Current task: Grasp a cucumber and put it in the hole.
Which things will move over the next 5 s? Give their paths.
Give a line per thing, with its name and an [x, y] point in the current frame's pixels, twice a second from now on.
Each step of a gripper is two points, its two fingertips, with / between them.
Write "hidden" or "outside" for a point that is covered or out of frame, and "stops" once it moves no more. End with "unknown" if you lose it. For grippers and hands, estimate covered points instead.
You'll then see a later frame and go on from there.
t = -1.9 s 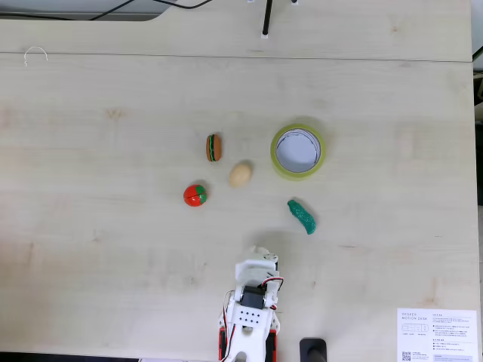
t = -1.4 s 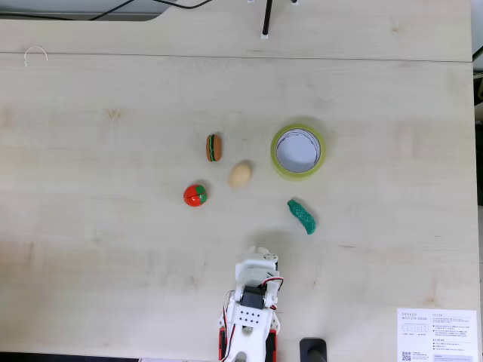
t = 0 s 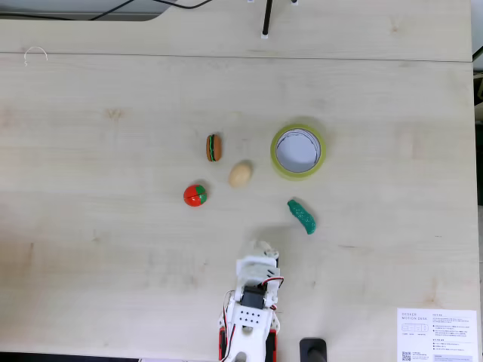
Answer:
gripper: [262, 243]/[262, 243] [273, 229]/[273, 229] [292, 209]/[292, 209] [300, 215]/[303, 214] [300, 217]/[320, 204] [285, 231]/[306, 216] [282, 235]/[304, 219] [286, 230]/[307, 214] [293, 226]/[306, 217] [295, 226]/[301, 222] [296, 225]/[301, 222]

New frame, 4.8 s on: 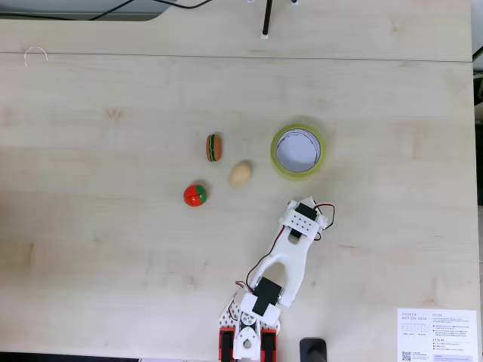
green toy cucumber: hidden [308, 205] [316, 187] [302, 155] [292, 135] hidden hidden hidden hidden [298, 155] [298, 155]
gripper: [295, 225]/[300, 222] [304, 211]/[309, 209] [313, 187]/[319, 186] [303, 152]/[309, 151] [292, 135]/[298, 134] [293, 127]/[299, 126] [293, 127]/[327, 124] [293, 127]/[327, 124] [292, 135]/[321, 132] [288, 172]/[303, 172] [279, 209]/[284, 209]

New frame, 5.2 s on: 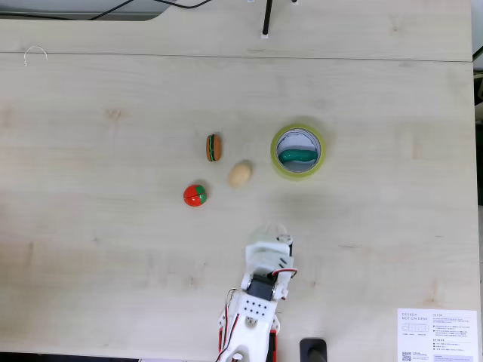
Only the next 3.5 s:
gripper: [276, 221]/[278, 221] [270, 241]/[270, 241] [269, 249]/[269, 249] [267, 253]/[267, 253] stops

